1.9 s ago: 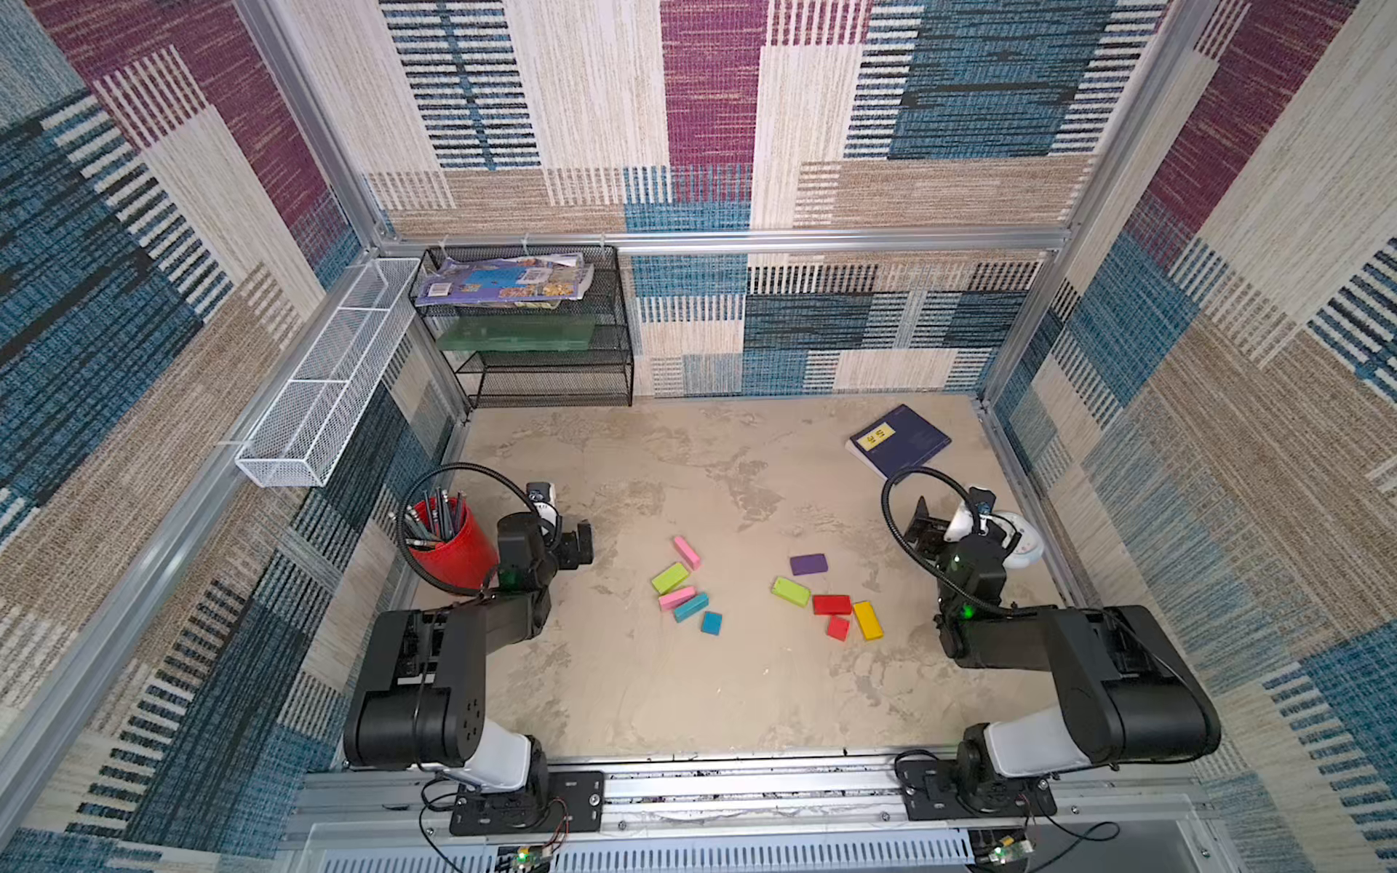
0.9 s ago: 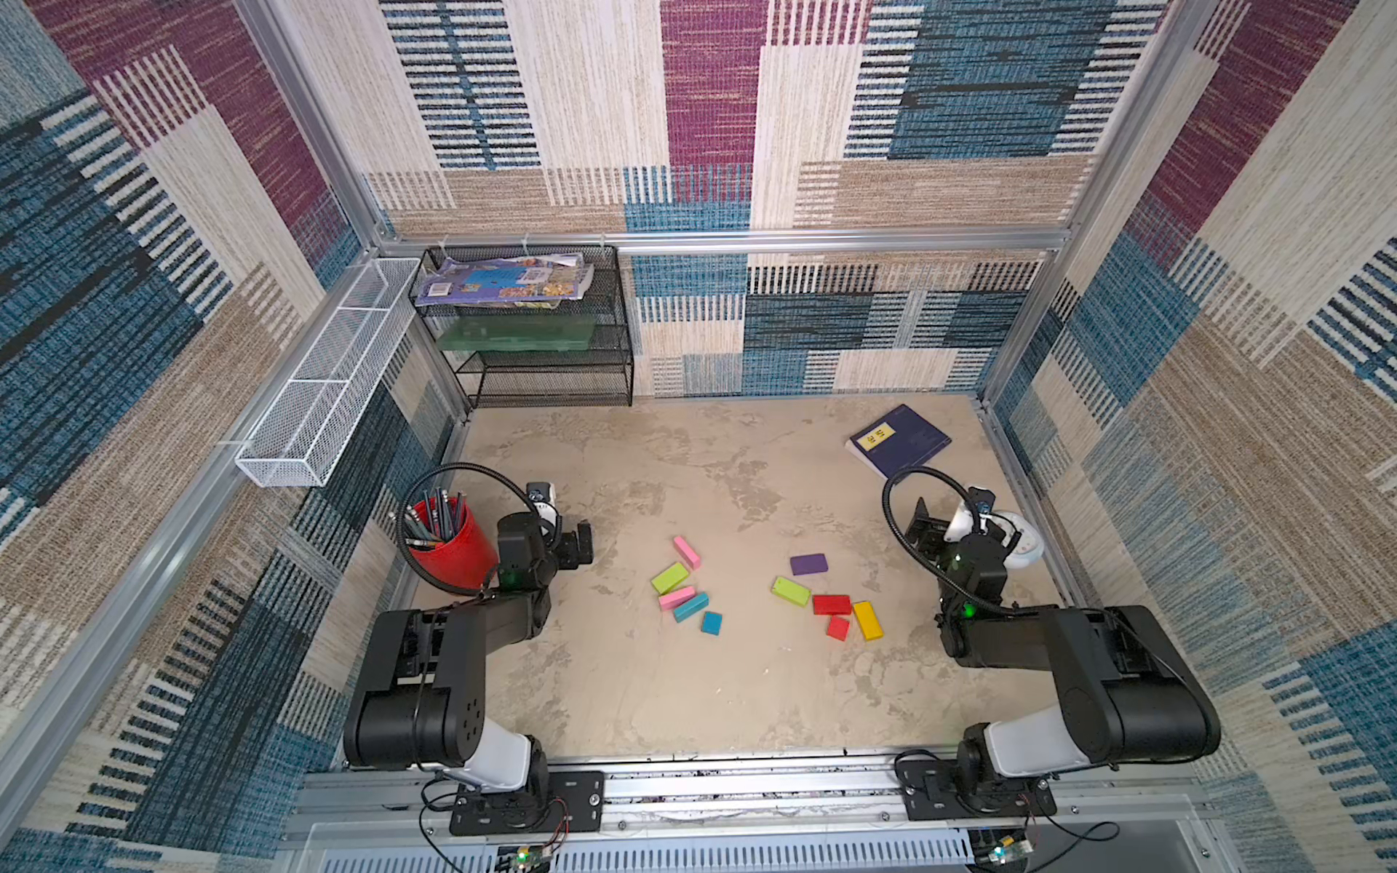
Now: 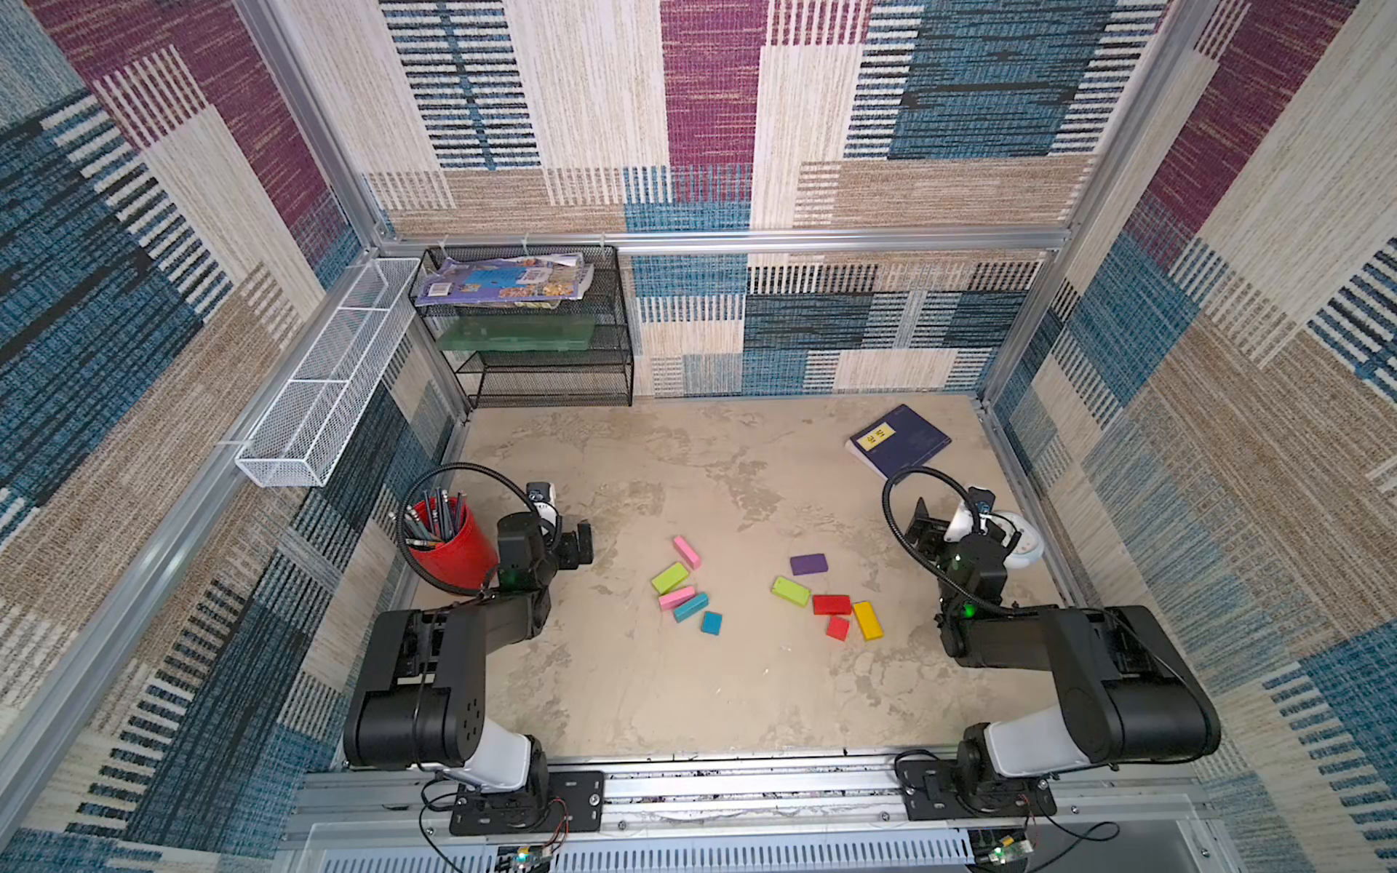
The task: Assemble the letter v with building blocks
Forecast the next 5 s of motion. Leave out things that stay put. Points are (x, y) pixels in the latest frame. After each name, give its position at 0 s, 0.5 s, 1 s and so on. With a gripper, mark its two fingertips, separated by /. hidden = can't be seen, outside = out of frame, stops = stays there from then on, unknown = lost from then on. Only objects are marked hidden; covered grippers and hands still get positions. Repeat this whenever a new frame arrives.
pink block: (685, 550) (685, 550) (685, 550) (685, 550) (685, 550) hidden hidden hidden hidden (647, 535) (642, 536)
robot's left gripper: (533, 525)/(585, 524) (532, 503)/(585, 503) (606, 491)/(645, 487) (638, 523)/(676, 527) (610, 540)/(651, 532) (607, 564)/(646, 553) (608, 570)/(645, 555) (608, 580)/(643, 564) (603, 580)/(639, 563) (591, 577)/(625, 557) (590, 582)/(624, 560)
robot's right gripper: (922, 500)/(976, 512) (922, 500)/(976, 512) (921, 496)/(978, 509) (828, 487)/(881, 487) (724, 555)/(769, 535) (691, 564)/(721, 547) (674, 558)/(699, 544) (683, 554)/(689, 551) (654, 529)/(660, 526) (638, 541)/(642, 539) (619, 543)/(636, 535)

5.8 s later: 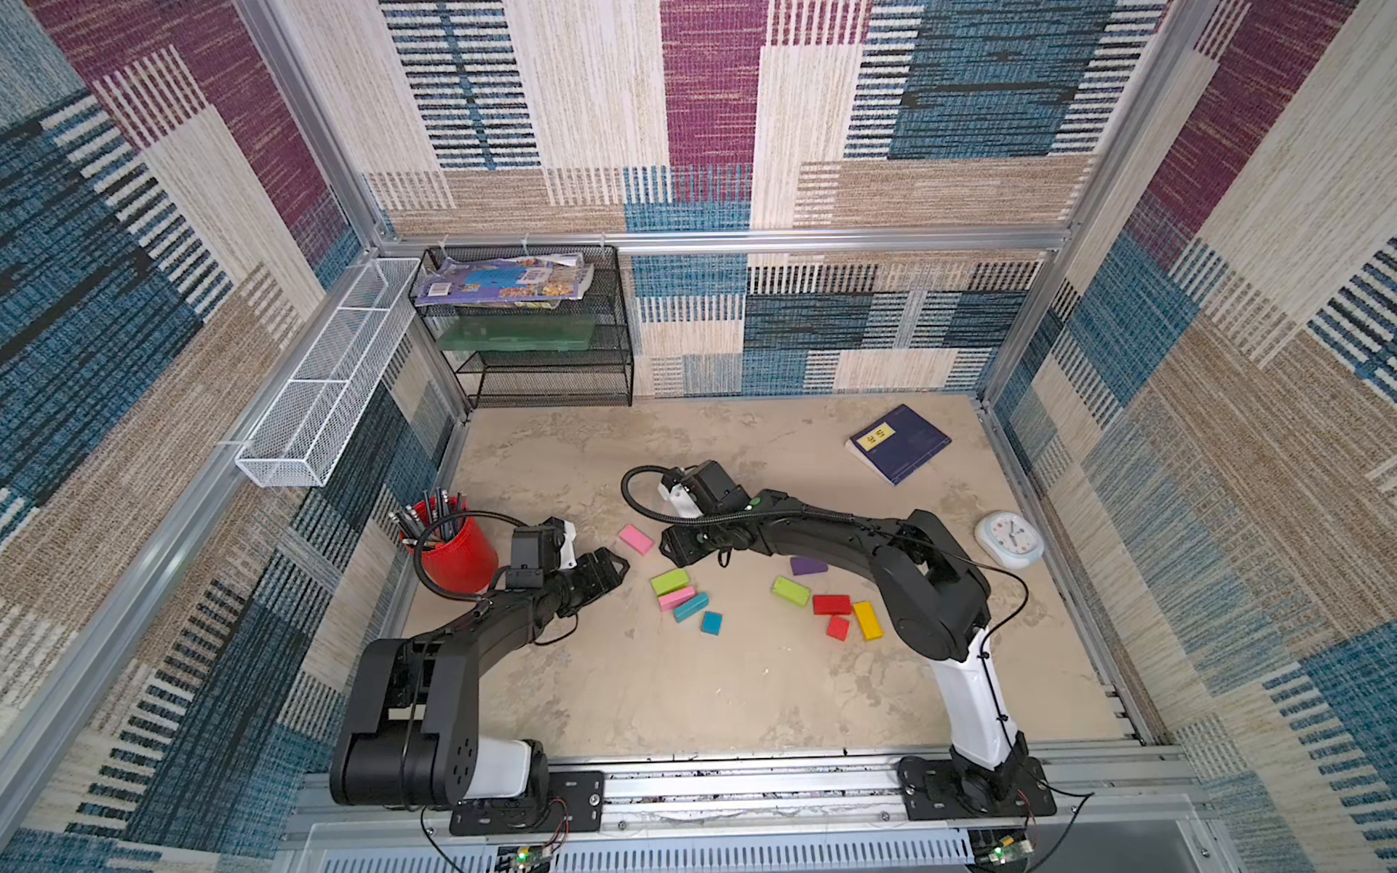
robot's left gripper: (596, 585)/(627, 565) (596, 592)/(626, 572) (594, 600)/(626, 580) (591, 603)/(623, 582) (598, 600)/(630, 580) (605, 599)/(637, 581) (615, 595)/(637, 584) (640, 588)/(641, 587) (646, 575)/(646, 575) (647, 567)/(647, 567) (635, 576)/(636, 575)
robot's right gripper: (661, 550)/(685, 536) (659, 588)/(688, 568) (643, 591)/(675, 571) (652, 580)/(679, 565) (663, 572)/(695, 563) (649, 557)/(683, 552) (660, 544)/(695, 543) (691, 569)/(692, 569) stops

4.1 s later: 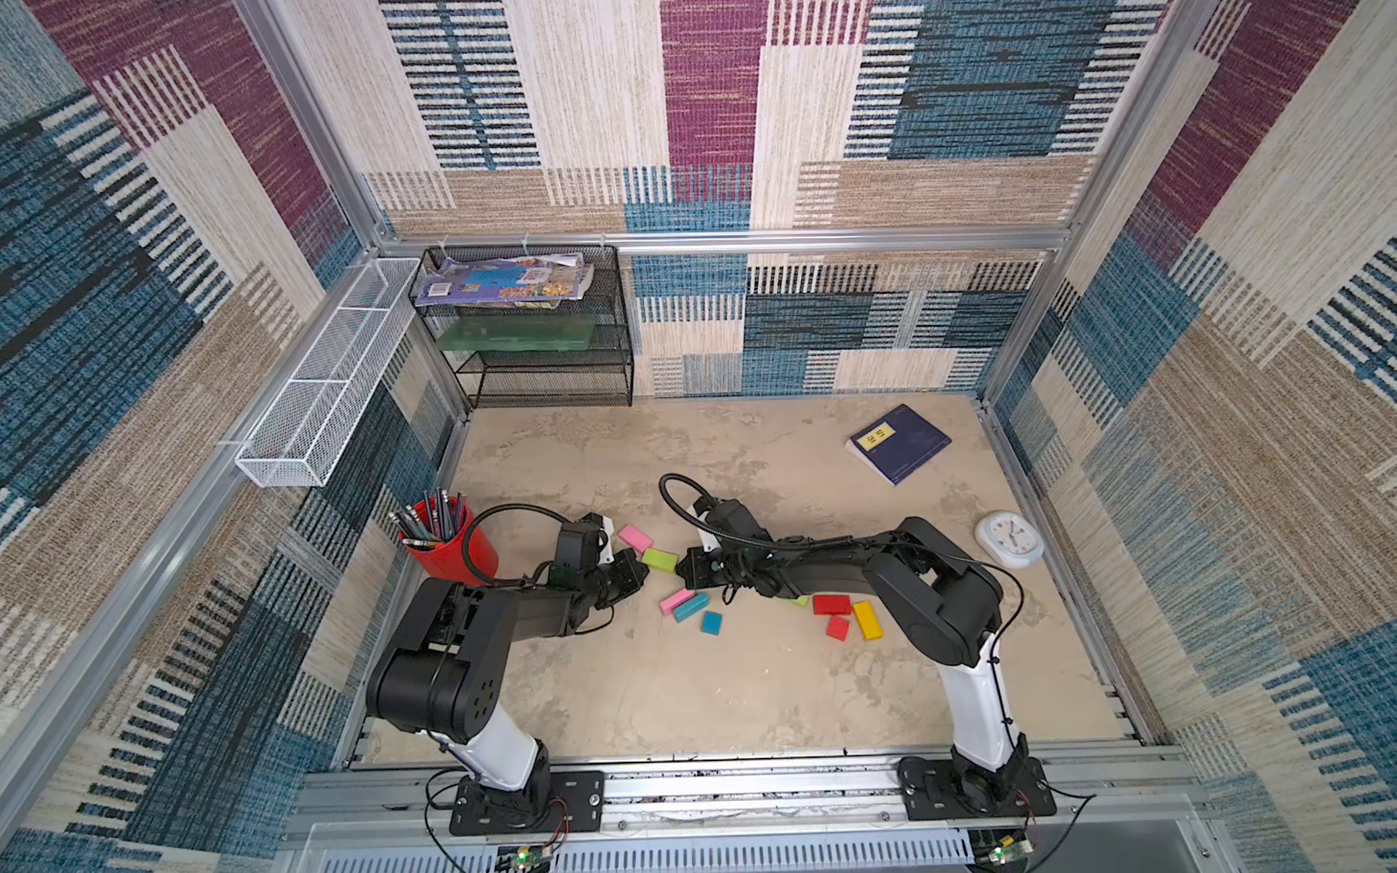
small teal cube: (712, 622) (712, 622) (712, 622) (712, 622) (712, 622) (712, 622) (712, 622) (712, 621) (722, 604) (733, 567) (712, 563)
robot's left gripper: (645, 572)/(645, 572) (647, 566)/(647, 566) (629, 574)/(630, 573) (596, 593)/(621, 584) (599, 614)/(626, 602) (611, 611)/(634, 601) (617, 609)/(639, 599) (618, 605)/(640, 595) (619, 607)/(642, 597) (622, 599)/(644, 589) (630, 600)/(650, 590)
robot's right gripper: (678, 570)/(678, 570) (677, 568)/(677, 568) (686, 567)/(691, 566) (713, 615)/(745, 598) (710, 637)/(744, 608) (700, 641)/(730, 612) (694, 640)/(721, 611) (701, 633)/(718, 615) (717, 629)/(729, 618) (727, 569)/(740, 559) (702, 564)/(714, 554)

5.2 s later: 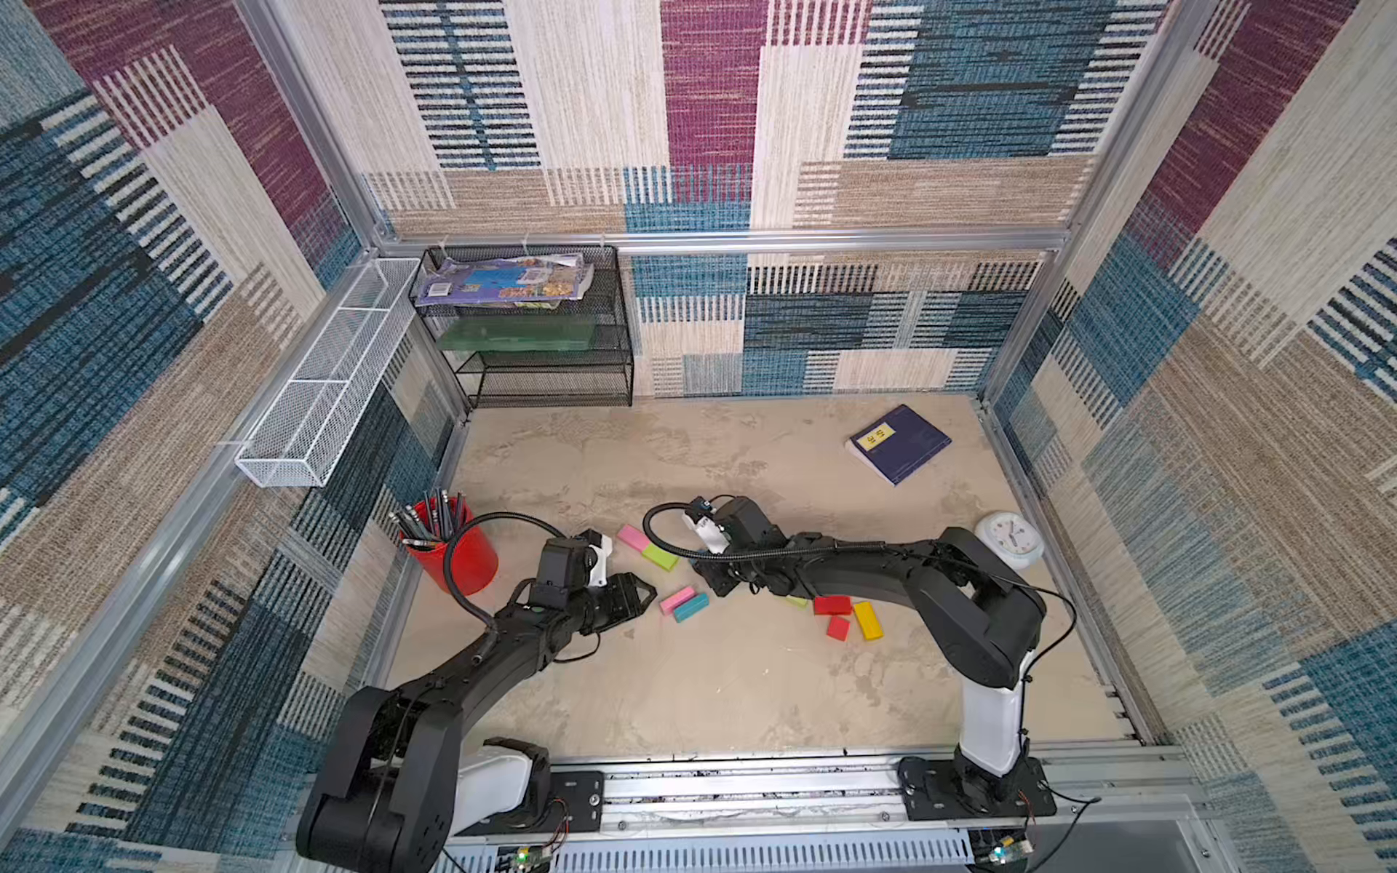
robot's left gripper: (634, 602)/(655, 592) (648, 606)/(666, 599) (664, 605)/(676, 601) (654, 603)/(661, 601) (662, 593)/(664, 592) (663, 590)/(665, 589) (669, 585)/(669, 585) (668, 584)/(668, 584) (667, 581)/(668, 581) (645, 600)/(649, 598) (609, 610)/(646, 599)
robot's right gripper: (695, 566)/(707, 556) (687, 579)/(698, 568) (687, 586)/(697, 575) (682, 577)/(693, 566) (680, 579)/(692, 565) (677, 579)/(692, 561) (703, 570)/(713, 562) (697, 571)/(700, 569) (692, 570)/(695, 568) (691, 589)/(712, 572) (704, 631)/(729, 598)

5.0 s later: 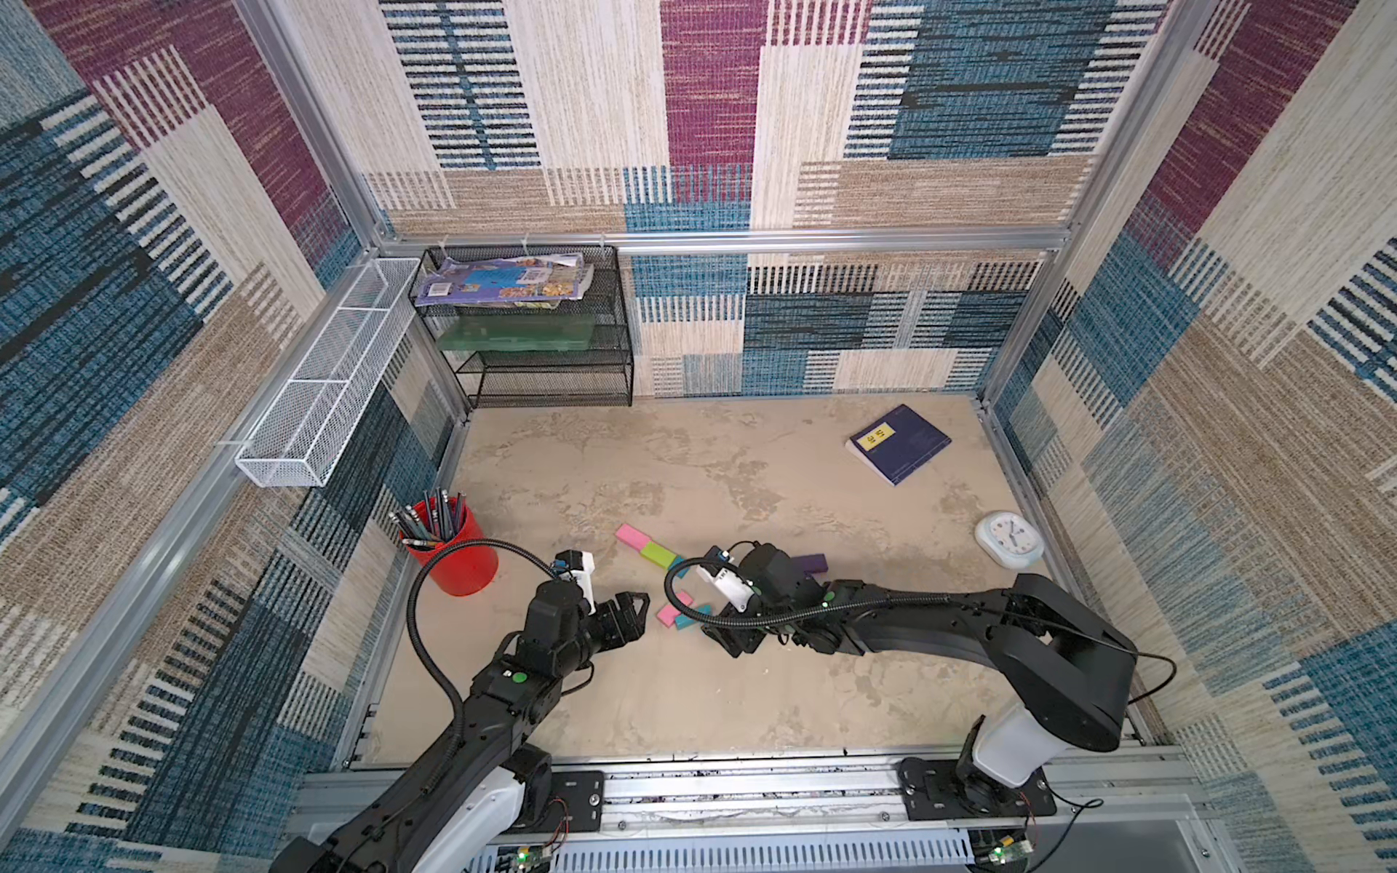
long teal block: (692, 615) (692, 615) (692, 615) (690, 618) (687, 618) (702, 573) (712, 544) stops
robot's left gripper: (610, 609)/(647, 598) (616, 626)/(651, 615) (622, 636)/(658, 625) (626, 634)/(661, 623) (628, 631)/(663, 620) (630, 619)/(666, 608) (638, 571)/(672, 563) (650, 546)/(675, 543) (673, 536)/(687, 537) (684, 534)/(686, 535) (691, 543)/(692, 543)
robot's right gripper: (704, 630)/(729, 597) (694, 631)/(712, 597) (691, 633)/(707, 602) (695, 630)/(705, 608) (698, 628)/(703, 619) (714, 594)/(718, 587) (716, 544)/(722, 542) (704, 554)/(710, 555) (707, 551)/(717, 555) (710, 540)/(724, 545) (725, 556)/(726, 556)

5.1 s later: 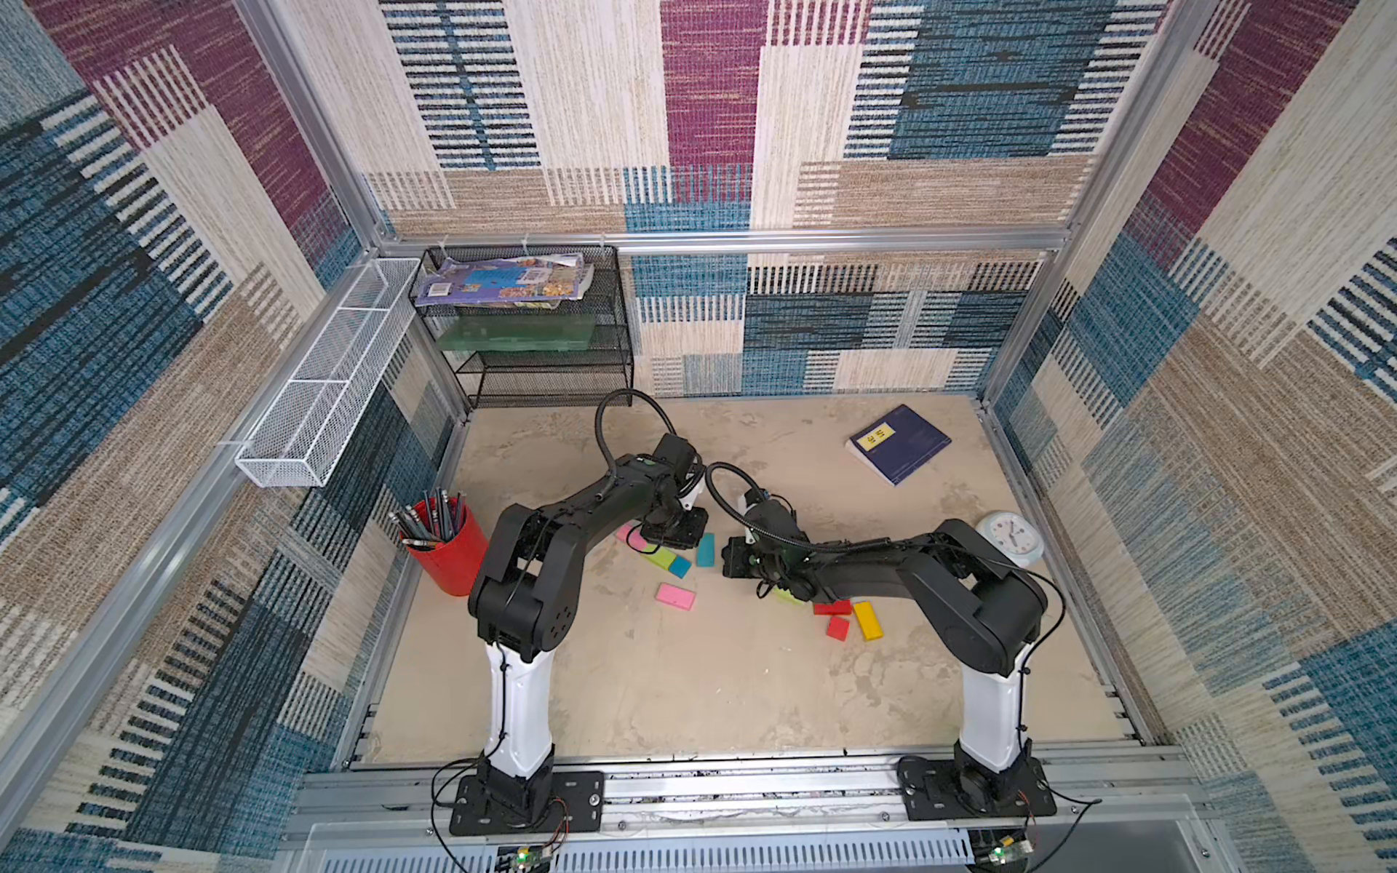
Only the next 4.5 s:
robot's left gripper: (693, 545)/(694, 545) (697, 546)/(697, 546) (691, 548)/(692, 548) (686, 546)/(687, 546) (683, 546)/(684, 546) (680, 541)/(681, 541) (680, 537)/(680, 537) (635, 562)/(656, 562) (619, 589)/(652, 580) (610, 590)/(642, 578)
robot's right gripper: (723, 554)/(724, 554) (716, 550)/(717, 550) (710, 553)/(710, 553) (704, 555)/(705, 555) (702, 555)/(703, 555) (700, 557)/(700, 557) (710, 559)/(711, 559) (683, 598)/(708, 579) (675, 606)/(700, 577) (668, 615)/(685, 591)

